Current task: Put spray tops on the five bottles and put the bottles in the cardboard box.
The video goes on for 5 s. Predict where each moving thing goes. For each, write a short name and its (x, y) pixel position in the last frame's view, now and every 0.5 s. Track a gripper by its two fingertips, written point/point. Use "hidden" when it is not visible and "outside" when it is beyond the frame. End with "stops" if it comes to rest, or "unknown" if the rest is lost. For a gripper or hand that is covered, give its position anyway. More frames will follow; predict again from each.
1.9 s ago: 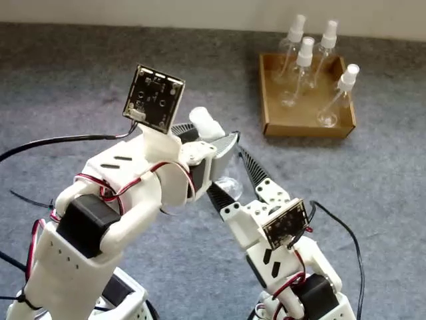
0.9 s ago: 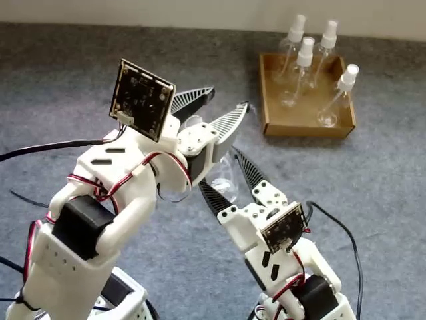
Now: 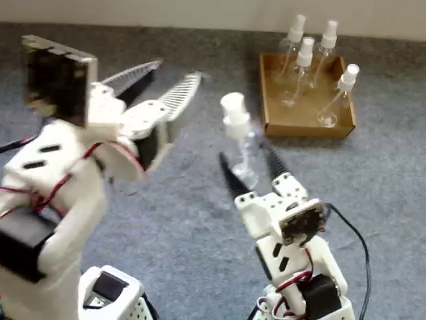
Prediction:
clear spray bottle with white top: (240, 141) (294, 84) (315, 49) (317, 82) (304, 83) (294, 85) (292, 86) (297, 87) (300, 88) (302, 90) (302, 92)
left gripper: (160, 62)/(202, 74) (97, 119)/(132, 116) (114, 167)/(138, 168) (120, 187)/(141, 188) (123, 191)/(143, 193) (122, 191)/(142, 194) (118, 189)/(138, 191) stops
right gripper: (221, 153)/(262, 138) (276, 99)/(310, 95) (294, 63)/(331, 58) (292, 84)/(330, 84) (283, 84)/(320, 83) (277, 86)/(311, 82) (277, 87)/(309, 82) (282, 85)/(313, 82) (286, 85)/(317, 83) (288, 86)/(319, 84) (286, 92)/(319, 89)

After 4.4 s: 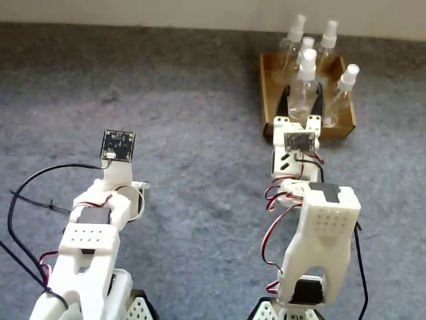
clear spray bottle with white top: (302, 89) (302, 92) (300, 92) (300, 95) (301, 97) stops
right gripper: (288, 85)/(319, 83) (287, 91)/(319, 88) (285, 93)/(317, 90) (284, 93)/(319, 91) (285, 93)/(320, 90) (285, 92)/(318, 89) (284, 93)/(324, 91) (286, 92)/(326, 90) (292, 88)/(335, 87) (294, 93)/(335, 89) (283, 128)/(321, 120)

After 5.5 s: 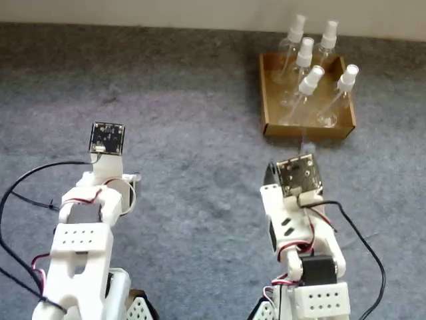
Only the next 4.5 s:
left gripper: (112, 175)/(137, 175) (108, 180)/(130, 181) (113, 193)/(122, 197) (114, 211)/(122, 214) (115, 222)/(122, 225) stops
right gripper: (271, 163)/(308, 152) (273, 194)/(303, 190) (285, 201)/(294, 200) stops

